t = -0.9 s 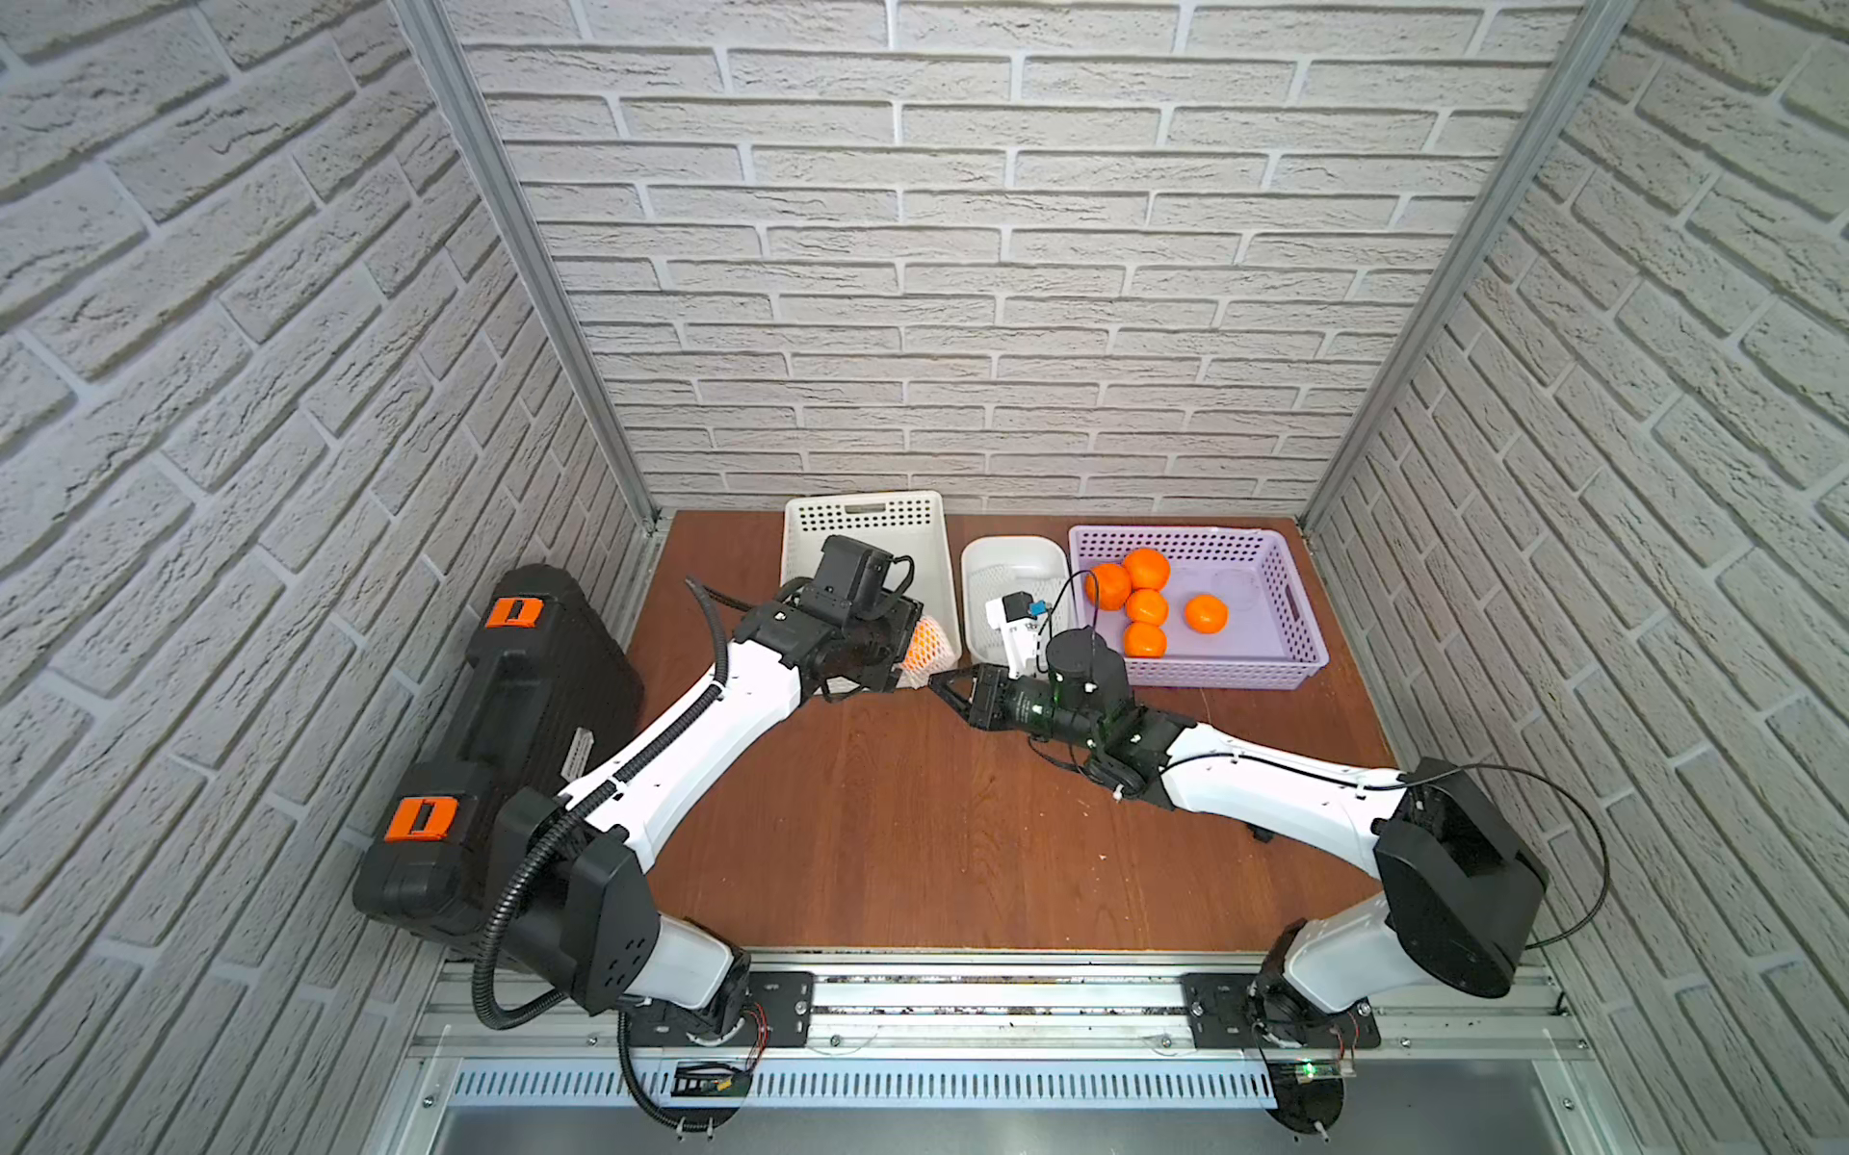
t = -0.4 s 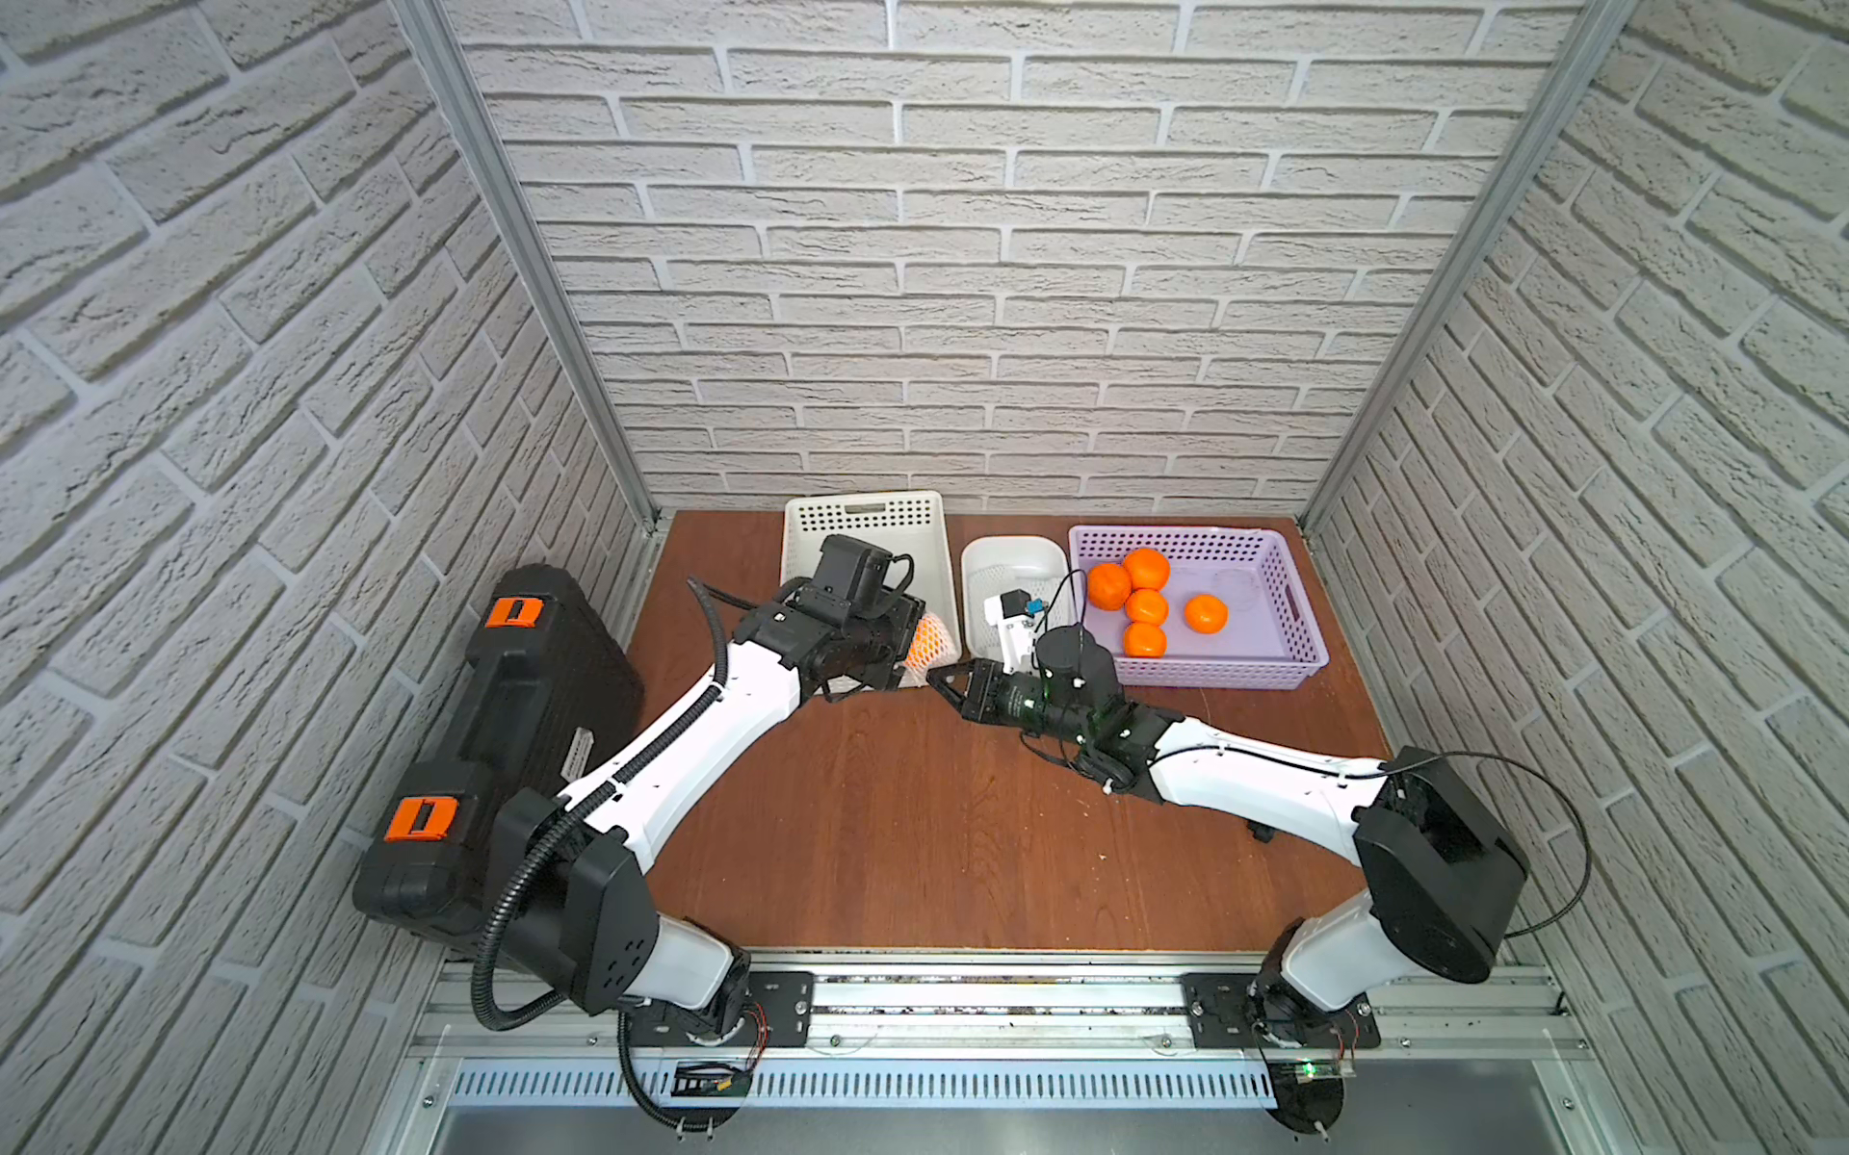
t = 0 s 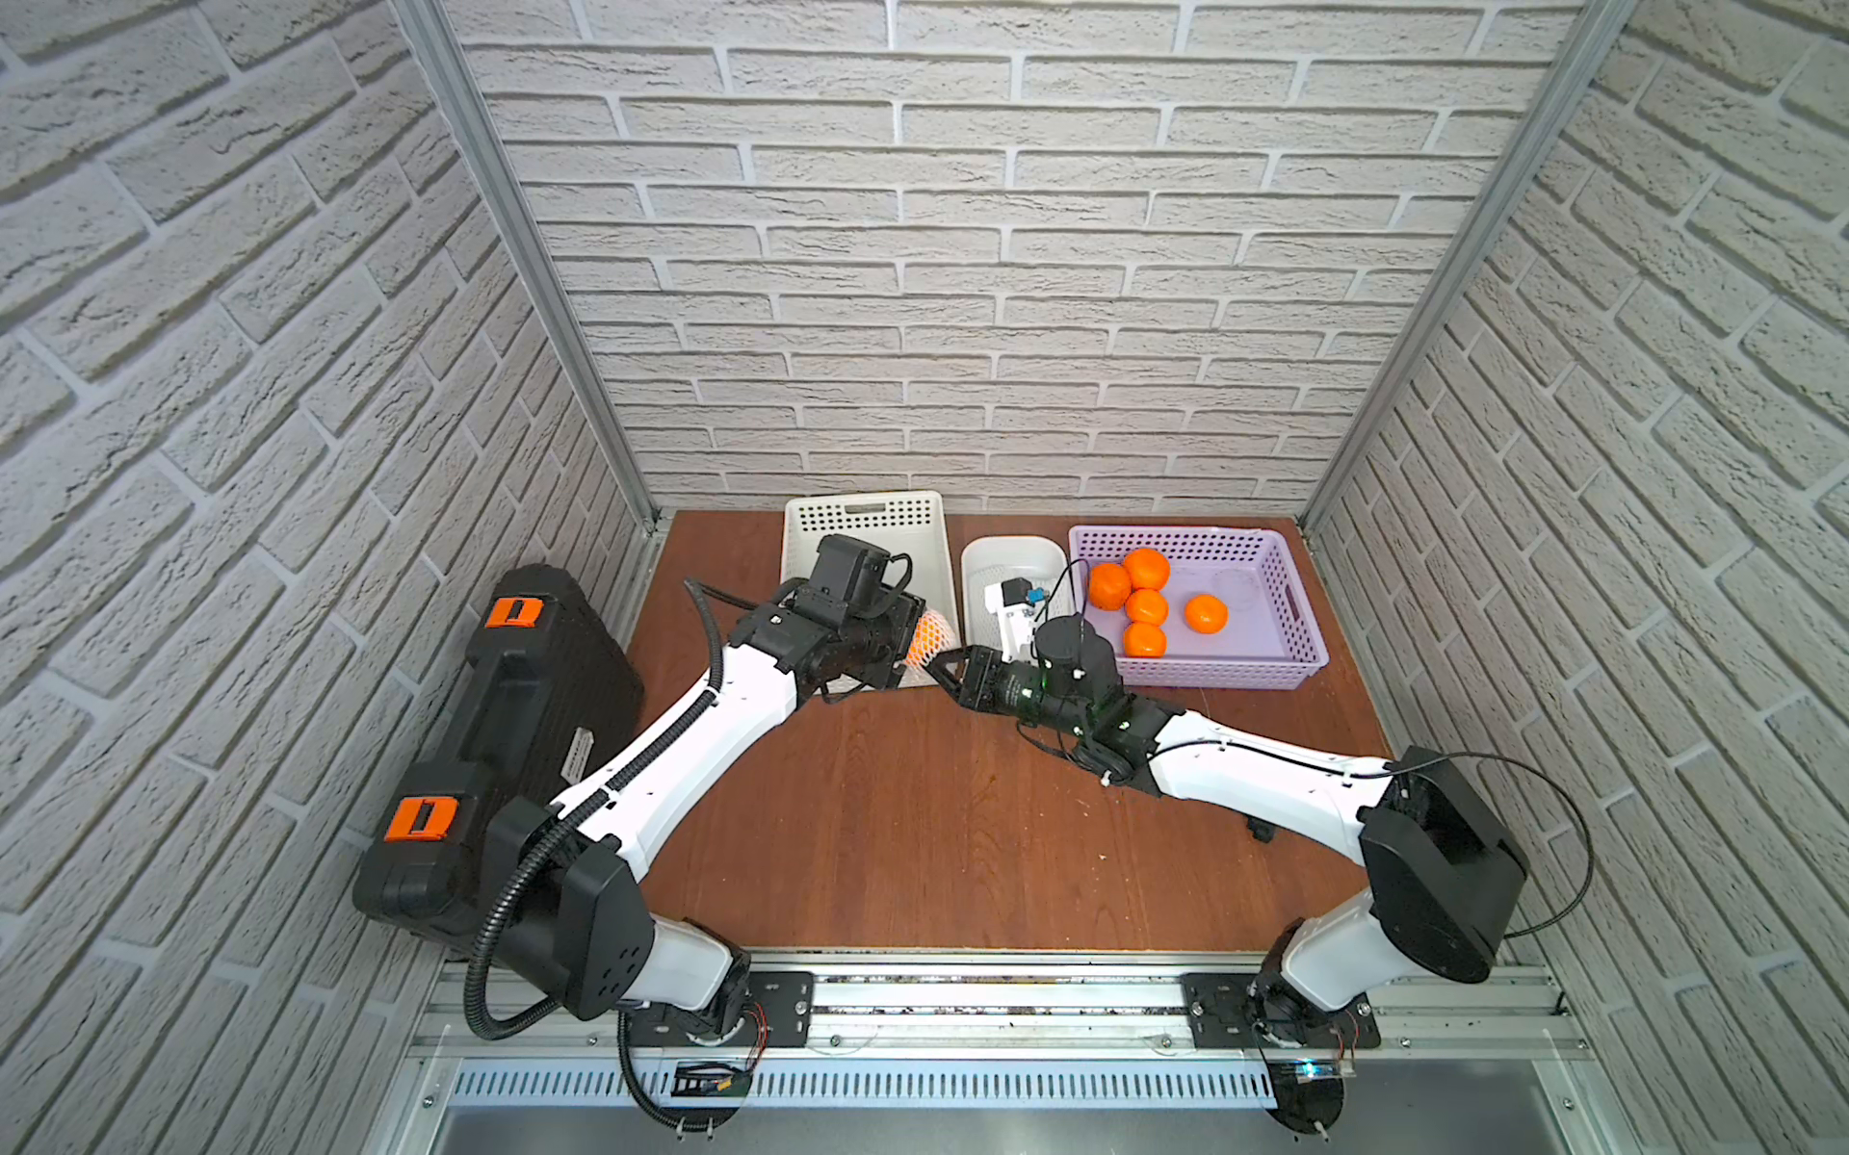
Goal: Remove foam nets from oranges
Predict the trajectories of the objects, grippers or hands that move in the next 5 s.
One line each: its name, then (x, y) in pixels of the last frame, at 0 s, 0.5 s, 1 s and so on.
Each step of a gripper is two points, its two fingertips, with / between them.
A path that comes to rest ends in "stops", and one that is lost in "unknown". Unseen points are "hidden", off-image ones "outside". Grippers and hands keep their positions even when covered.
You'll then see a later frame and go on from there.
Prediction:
orange: (927, 641) (940, 641) (950, 639) (962, 636) (976, 641) (988, 653) (1083, 655) (1103, 654) (1123, 653) (1136, 651) (1145, 648)
white foam net: (930, 644) (939, 638) (947, 634) (957, 631) (962, 638) (948, 647) (953, 615) (980, 614) (1007, 613) stops
robot's left gripper: (908, 658)/(923, 612) (919, 661)/(934, 615) (929, 664)/(946, 618) (930, 657)/(961, 593) (936, 637)/(951, 608) (927, 621)/(931, 614) (927, 587)/(932, 580) (999, 537)/(1015, 531) (991, 582)/(1034, 584) (982, 560)/(1042, 569) (997, 532)/(1060, 538)
robot's right gripper: (924, 660)/(934, 663) (919, 651)/(942, 657) (924, 643)/(946, 649) (941, 636)/(962, 639) (956, 648)/(977, 649) (972, 660)/(994, 659) (1065, 662)/(1088, 663) (1138, 674)/(1163, 683) (1122, 665)/(1147, 675) (1110, 652)/(1133, 662) (1122, 650)/(1146, 661)

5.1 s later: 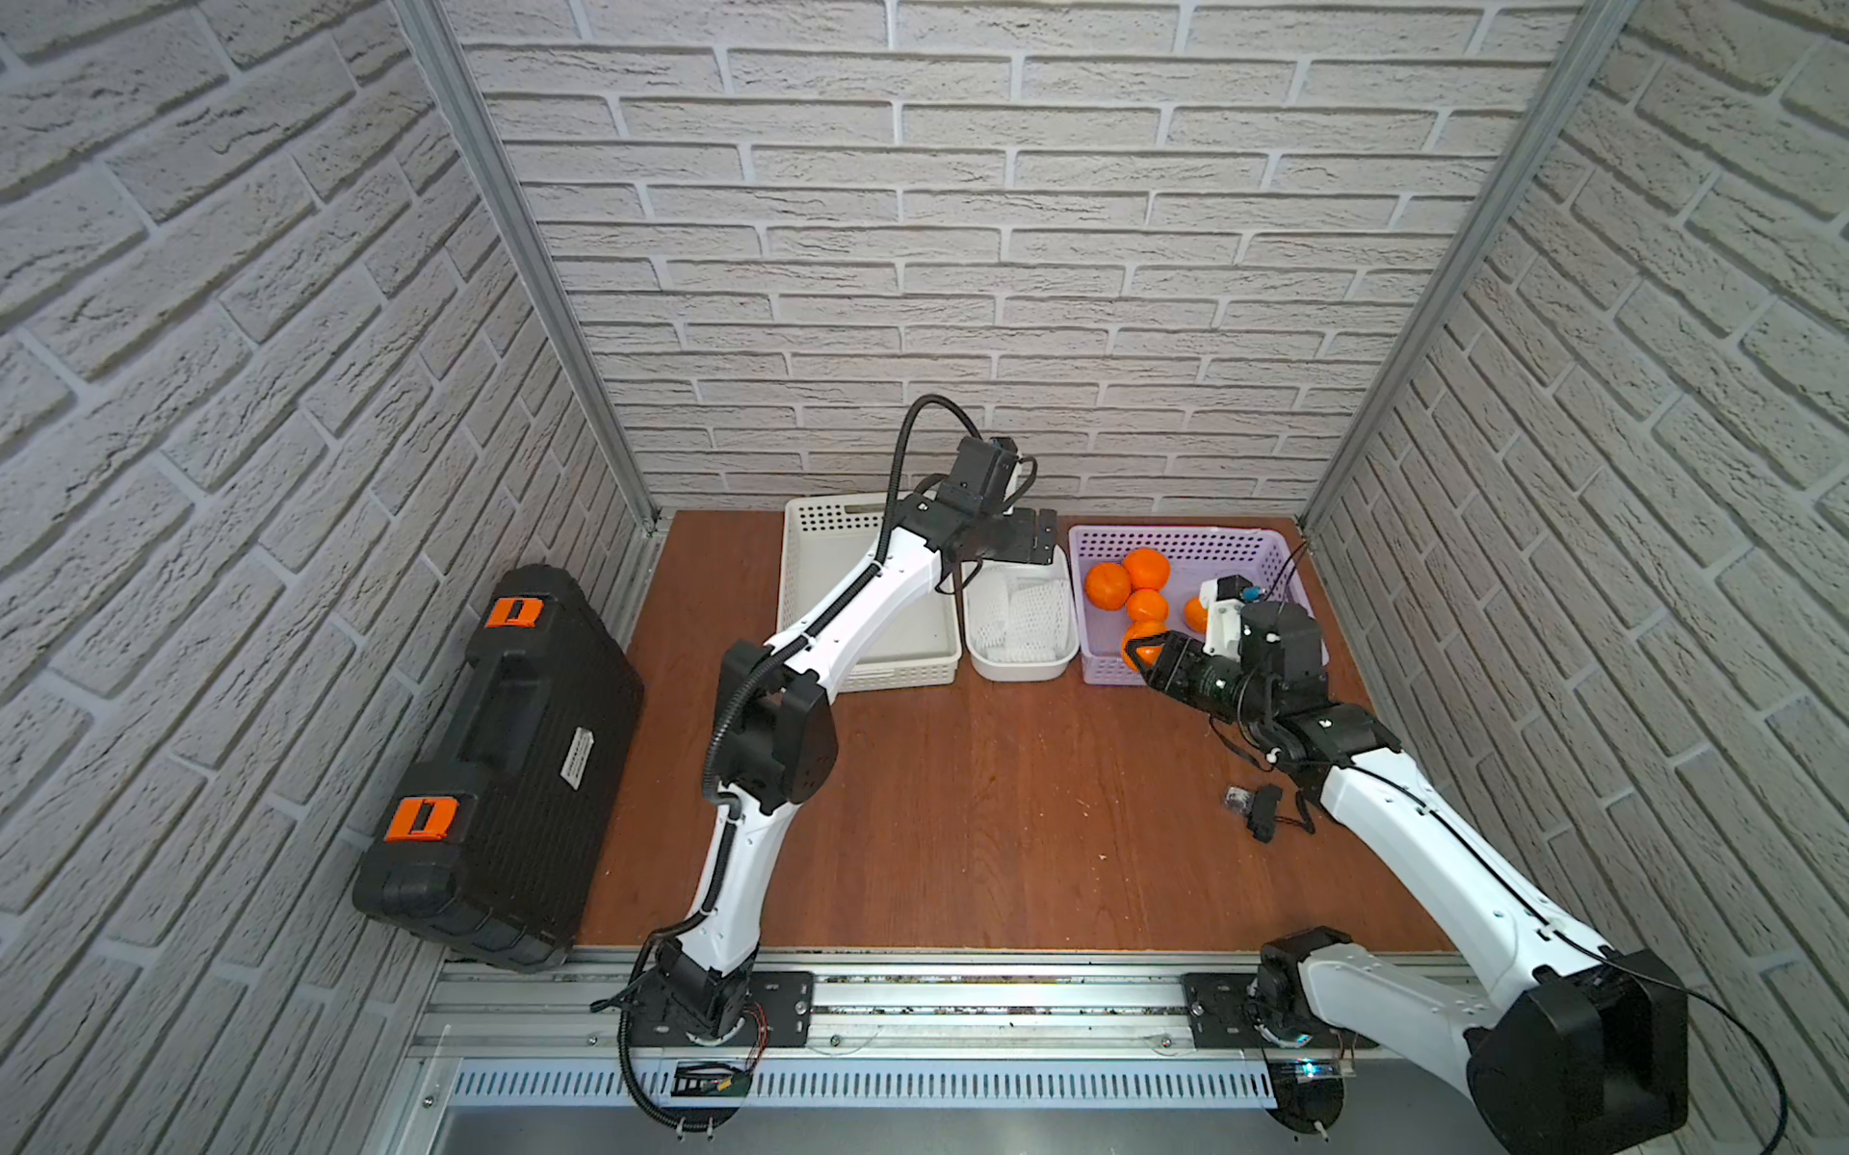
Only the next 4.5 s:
orange: (1147, 647) (1179, 603) (1190, 572) stops
robot's left gripper: (995, 533)/(1059, 538) (954, 587)/(1026, 596) (906, 637)/(979, 640) (904, 633)/(977, 635) (854, 611)/(930, 595) (698, 604)/(775, 565) (621, 715)/(693, 680) (658, 702)/(728, 680) (680, 688)/(748, 675) (680, 686)/(749, 673)
robot's right gripper: (1131, 646)/(1155, 657) (1161, 597)/(1182, 616) (1178, 559)/(1193, 581) (1193, 553)/(1216, 589) (1256, 571)/(1288, 606) (1215, 661)/(1287, 684) (1166, 681)/(1239, 678) stops

